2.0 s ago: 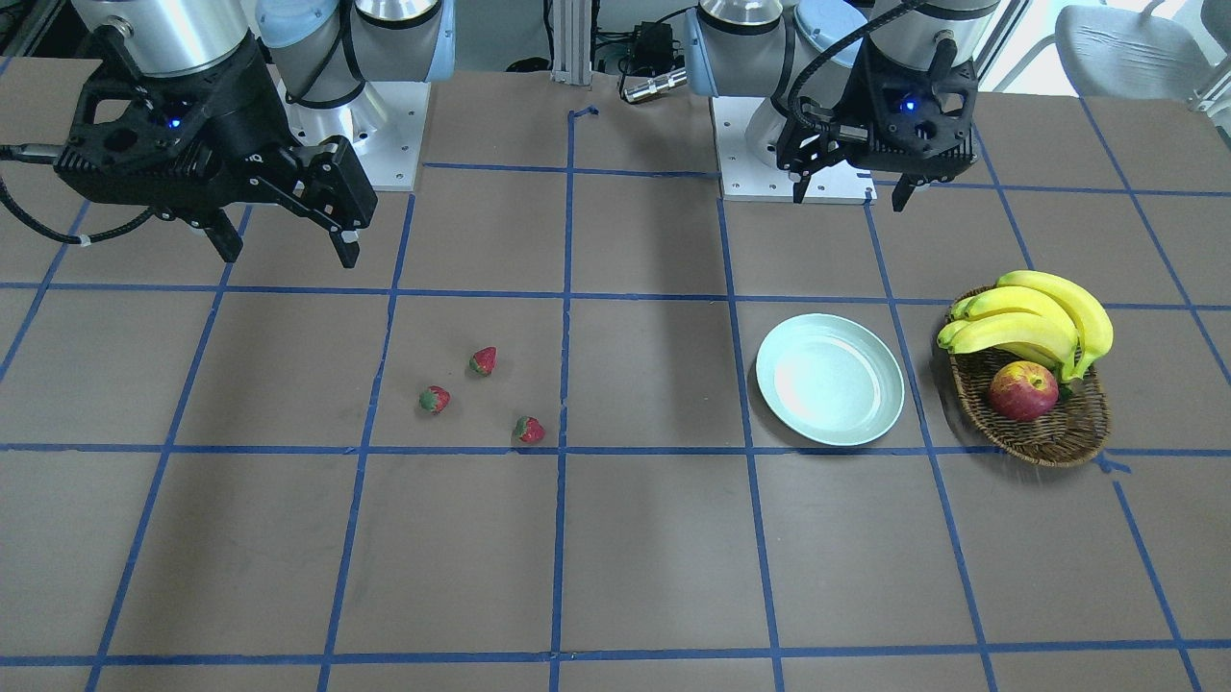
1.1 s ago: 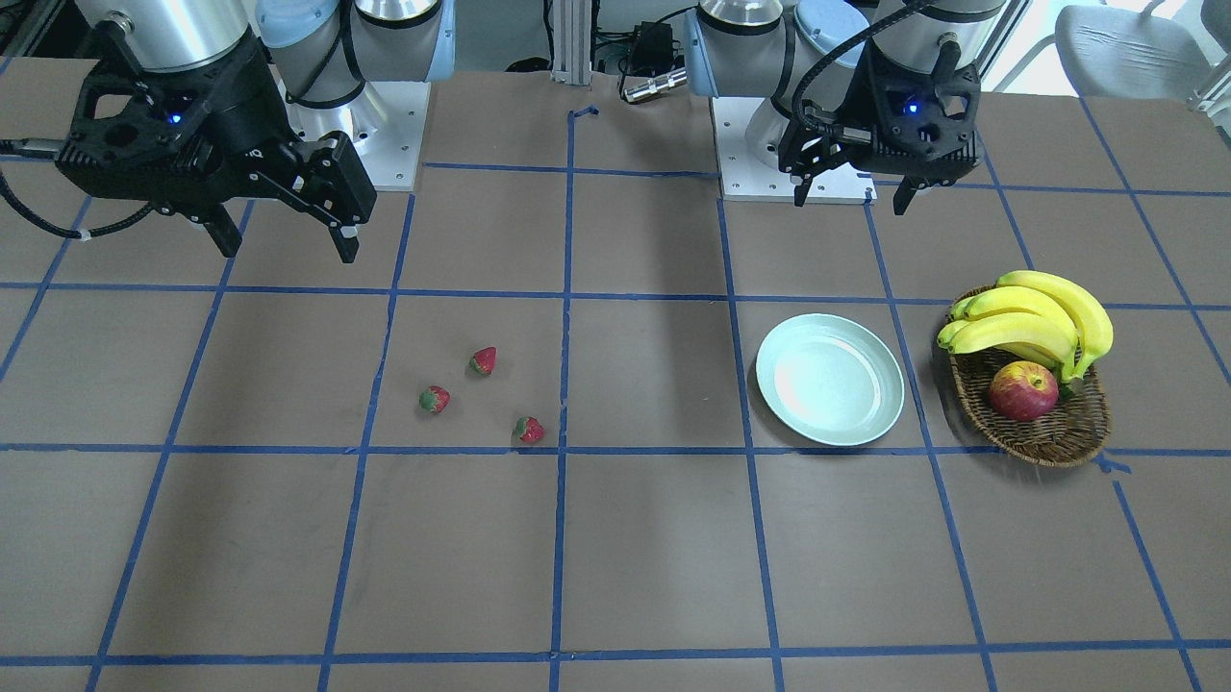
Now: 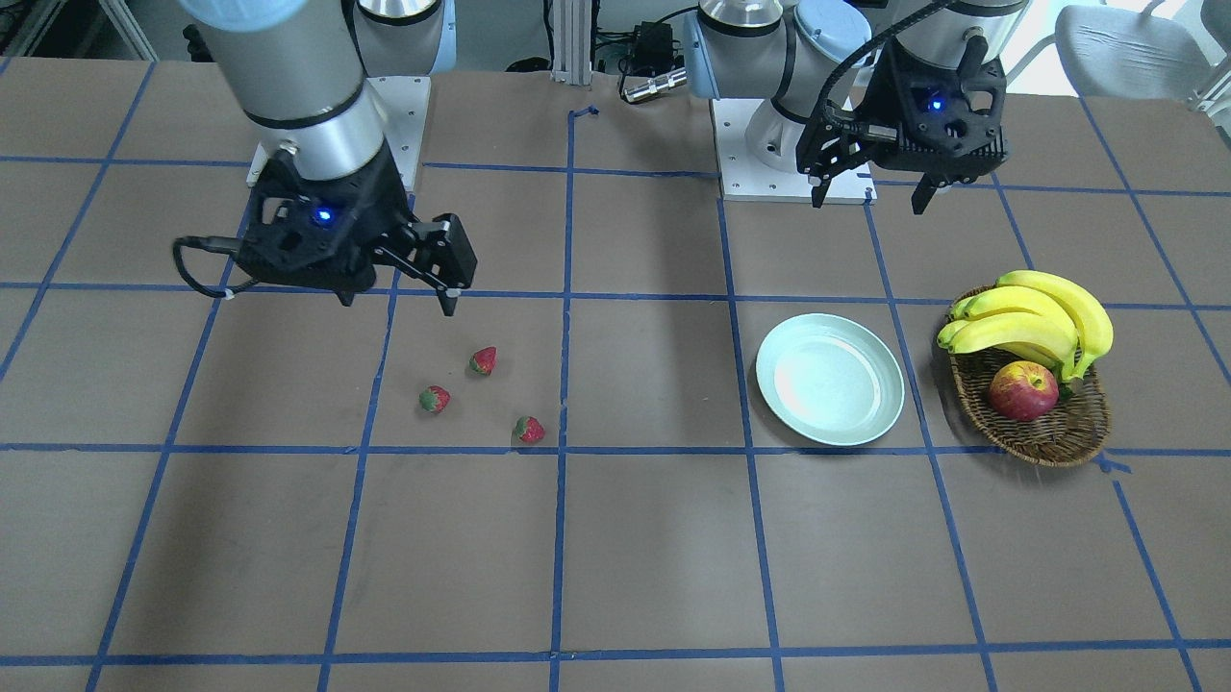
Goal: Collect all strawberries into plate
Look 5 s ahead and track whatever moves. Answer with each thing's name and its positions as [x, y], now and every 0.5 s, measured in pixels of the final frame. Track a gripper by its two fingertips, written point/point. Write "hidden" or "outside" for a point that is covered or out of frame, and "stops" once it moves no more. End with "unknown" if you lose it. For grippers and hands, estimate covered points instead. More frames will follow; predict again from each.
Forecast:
red strawberry: [529, 431] [529, 431] [529, 431] [549, 421] [577, 409] [602, 397] [614, 390] stops
red strawberry: [483, 359] hidden hidden hidden hidden [483, 359] [483, 359] [483, 359] [483, 359] [483, 359] [508, 359]
robot's right gripper: [447, 308]/[355, 299] [533, 383]/[460, 369] [560, 421]/[495, 404] [559, 438]/[506, 423] [551, 436]/[527, 430] [623, 395]/[600, 390] [631, 392]/[601, 385] [583, 394]/[518, 373] [517, 374]/[456, 349] [508, 371]/[455, 349] [497, 369]/[470, 358]

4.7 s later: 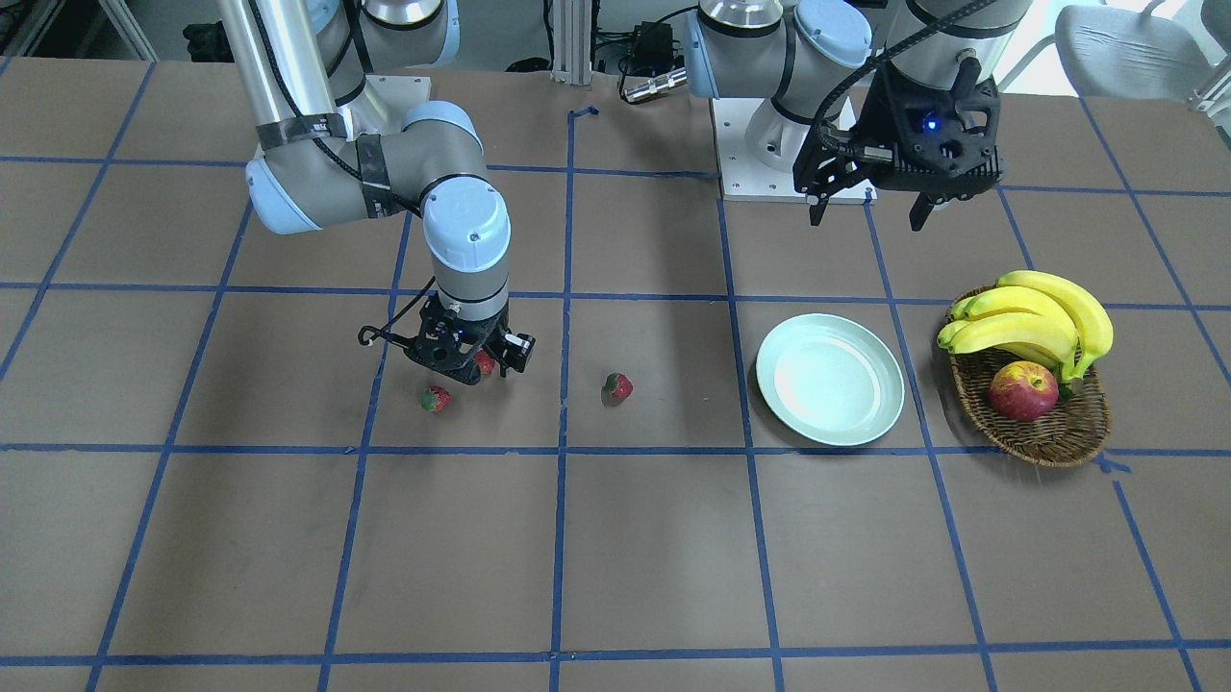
red strawberry: [483, 359] [523, 359] [564, 358] [593, 359] stops
red strawberry: [435, 400] [435, 400] [435, 400] [435, 400] [435, 400] [435, 400] [435, 400] [457, 400] [507, 400] [557, 400] [591, 401]
robot's right gripper: [506, 370]/[457, 350] [499, 371]/[478, 363] [583, 357]/[563, 350] [606, 362]/[584, 354] [585, 378]/[524, 362] [473, 401]/[405, 391] [465, 392]/[406, 384] [462, 398]/[422, 392] [459, 402]/[438, 398] [563, 396]/[543, 392] [605, 395]/[586, 391]

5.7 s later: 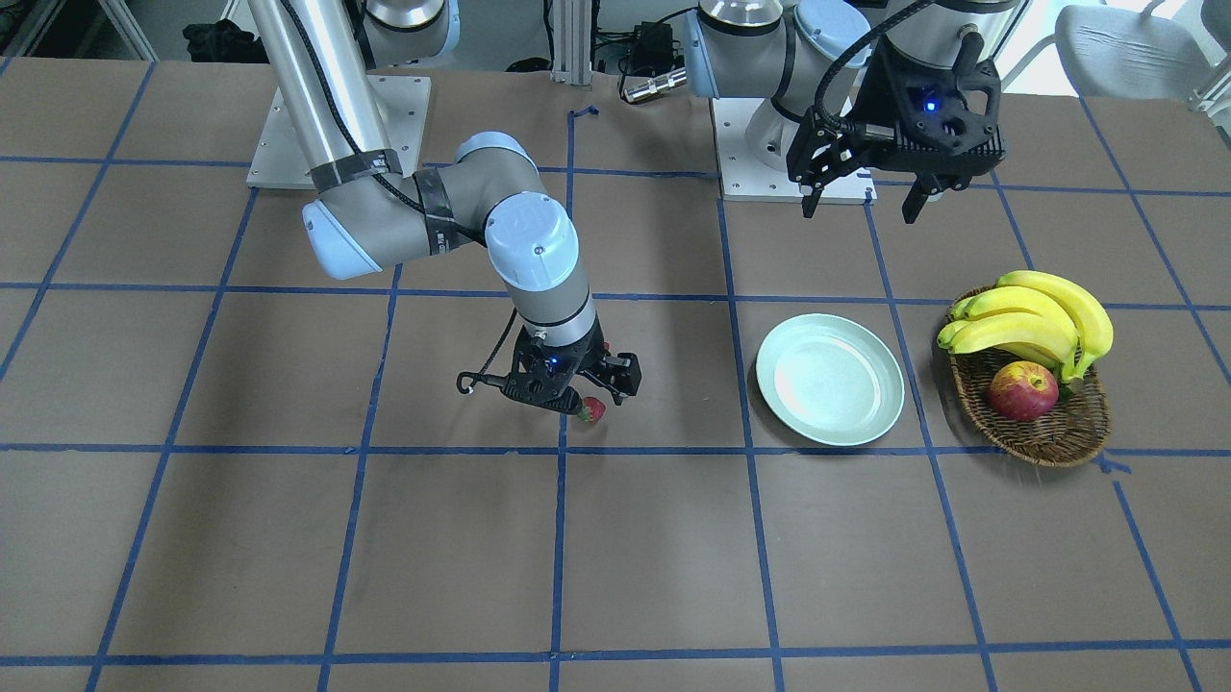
robot's left gripper: [902, 218]/[810, 214] [903, 220]/[811, 216] [905, 237]/[814, 233] [885, 245]/[798, 246] [826, 276]/[744, 281] [784, 303]/[704, 307] [749, 315]/[670, 317] [727, 318]/[653, 318] [705, 320]/[636, 318] [690, 333]/[624, 332] [672, 347]/[608, 353]
robot's right gripper: [617, 397]/[563, 384] [540, 372]/[467, 363] [424, 306]/[333, 300] [385, 265]/[279, 263] [349, 258]/[236, 250] [356, 241]/[247, 233] [372, 237]/[266, 232] stops

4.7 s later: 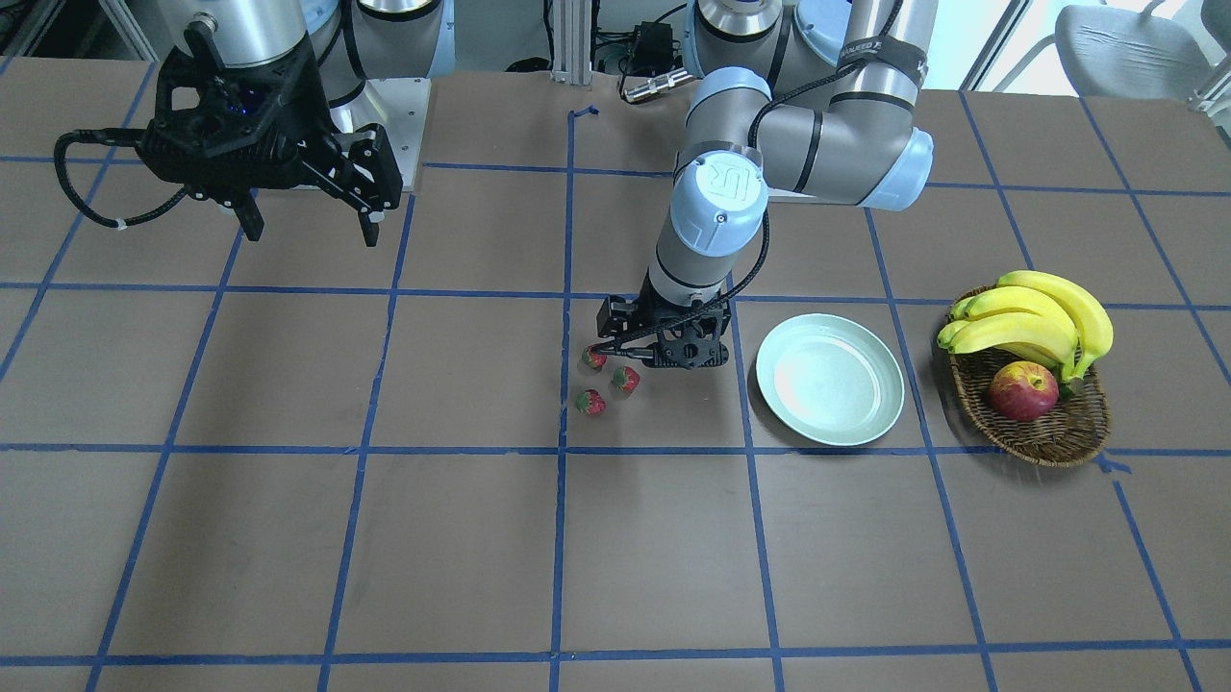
red strawberry: [625, 381] [625, 381] [625, 381] [626, 381] [630, 381] [695, 379] [761, 378] [826, 377] hidden hidden hidden
robot's left gripper: [685, 341]/[619, 342] [667, 353]/[604, 360] [660, 361]/[603, 369] [658, 363]/[605, 370] [650, 367]/[609, 372] [645, 372]/[627, 375] [713, 363]/[694, 366] [828, 362]/[809, 367] [847, 355]/[809, 365] [848, 359]/[782, 375] [760, 391]/[694, 404]

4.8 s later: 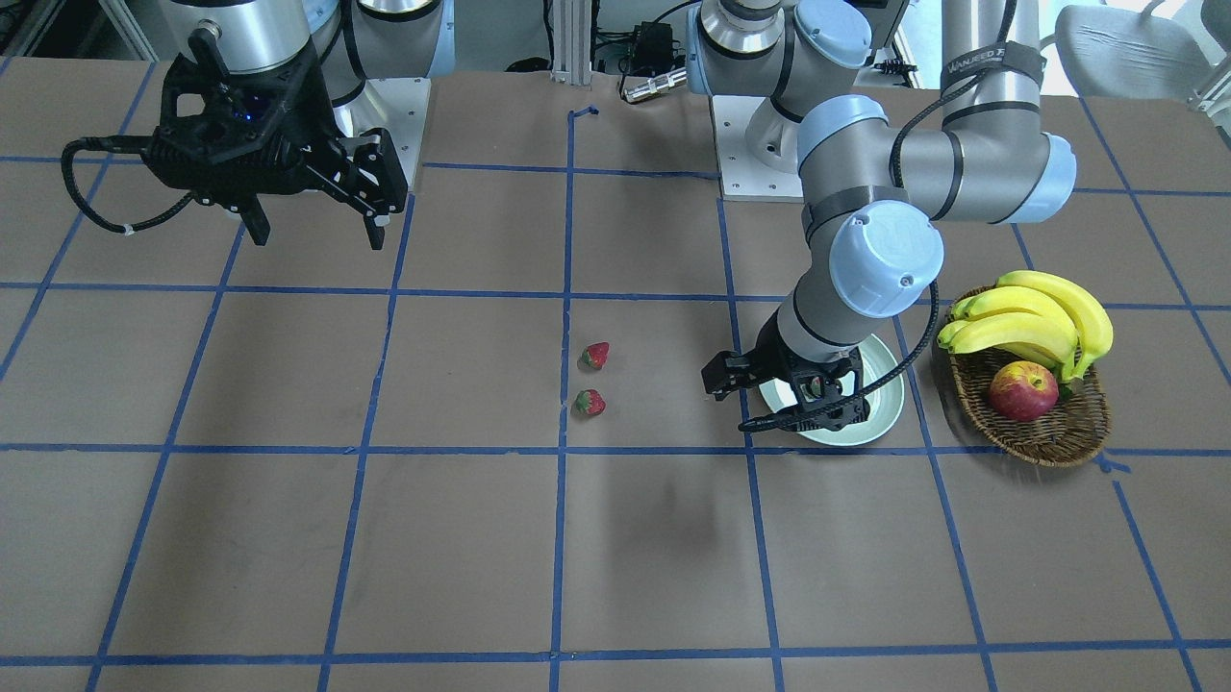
robot's left gripper: [792, 380]/[725, 392] [708, 397]/[649, 423] [644, 400]/[597, 440] [613, 396]/[573, 439] [593, 405]/[576, 423] [660, 405]/[642, 419] [776, 373]/[755, 385] [839, 351]/[817, 360] [856, 343]/[806, 361] [811, 340]/[751, 370] [698, 311]/[647, 352]

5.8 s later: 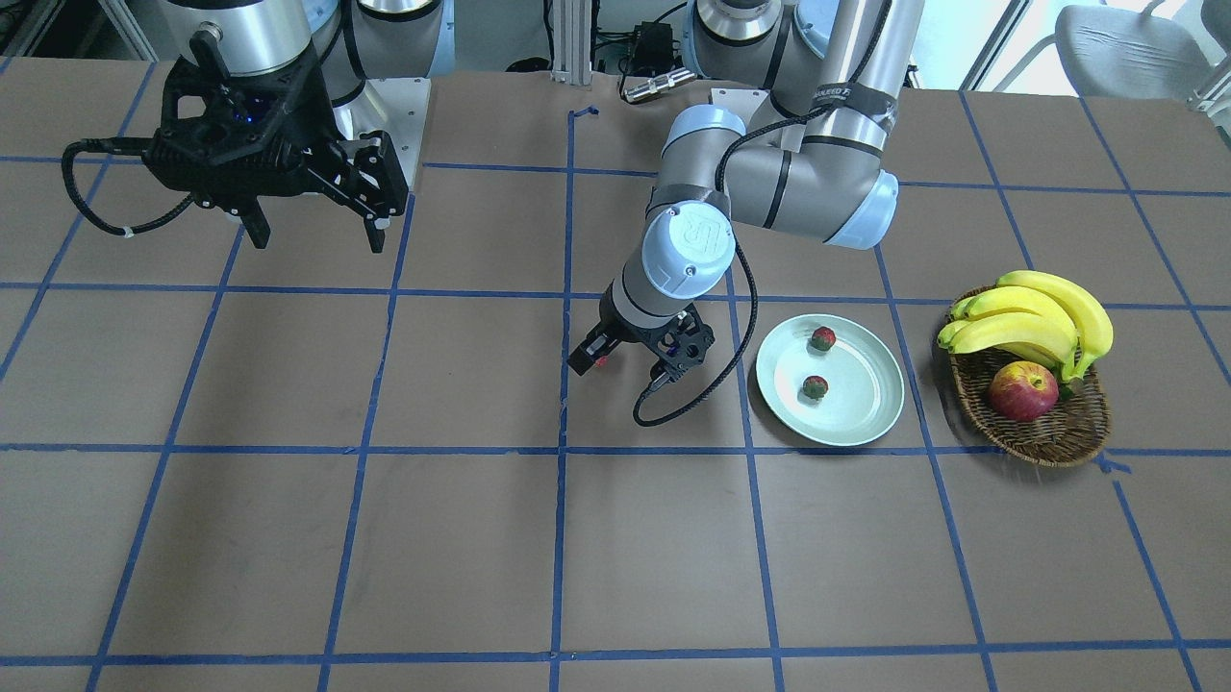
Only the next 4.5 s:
red strawberry: [596, 356] hidden hidden hidden hidden hidden hidden hidden hidden [798, 340]
robot's left gripper: [625, 318]/[583, 361] [618, 330]/[577, 372] [608, 350]/[589, 370] [645, 360]/[625, 377] [733, 354]/[709, 367] [810, 345]/[785, 355] [839, 336]/[803, 347] [880, 321]/[811, 341] [863, 283]/[781, 297] [872, 228]/[783, 230]

